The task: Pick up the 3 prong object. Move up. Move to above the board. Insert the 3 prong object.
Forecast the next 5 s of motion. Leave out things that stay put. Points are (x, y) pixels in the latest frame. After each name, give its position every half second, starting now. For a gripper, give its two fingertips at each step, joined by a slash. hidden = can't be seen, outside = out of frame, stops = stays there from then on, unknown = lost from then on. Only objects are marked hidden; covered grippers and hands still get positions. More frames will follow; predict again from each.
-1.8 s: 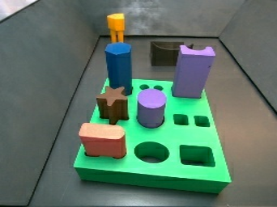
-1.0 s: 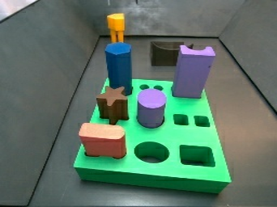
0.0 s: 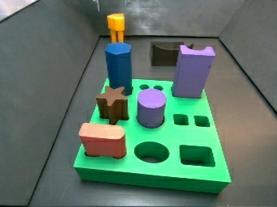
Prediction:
orange three-prong object: (116, 28) (116, 28) (116, 28) (116, 28) (116, 28) (116, 28) (115, 28) (116, 26) (116, 27) (116, 20) (119, 11)
gripper: (125, 11)/(102, 11) (126, 15)/(104, 15) (125, 22)/(103, 22) (125, 26)/(103, 26) (126, 27)/(104, 27) (126, 28)/(105, 28) (126, 27)/(105, 27) (122, 25)/(112, 25) (121, 27)/(112, 27) (122, 20)/(112, 21) (124, 10)/(113, 10)

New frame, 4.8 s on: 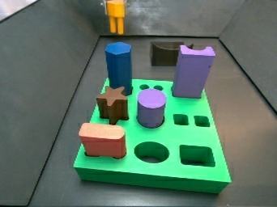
orange three-prong object: (116, 15) (123, 6) (127, 0) hidden hidden hidden hidden hidden hidden (158, 1) (158, 13)
gripper: (122, 13)/(112, 14) (129, 3)/(118, 3) outside outside outside outside outside outside outside outside (176, 7)/(153, 5)

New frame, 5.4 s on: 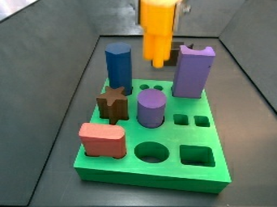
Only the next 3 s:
orange three-prong object: (158, 29) (157, 48) (151, 59) (150, 63) (151, 67) (153, 71) (155, 74)
gripper: (169, 28)/(149, 25) (165, 51)/(148, 46) (158, 61)/(143, 54) (159, 66)/(145, 60) (159, 70)/(145, 63) (161, 70)/(147, 64) (163, 80)/(149, 74)

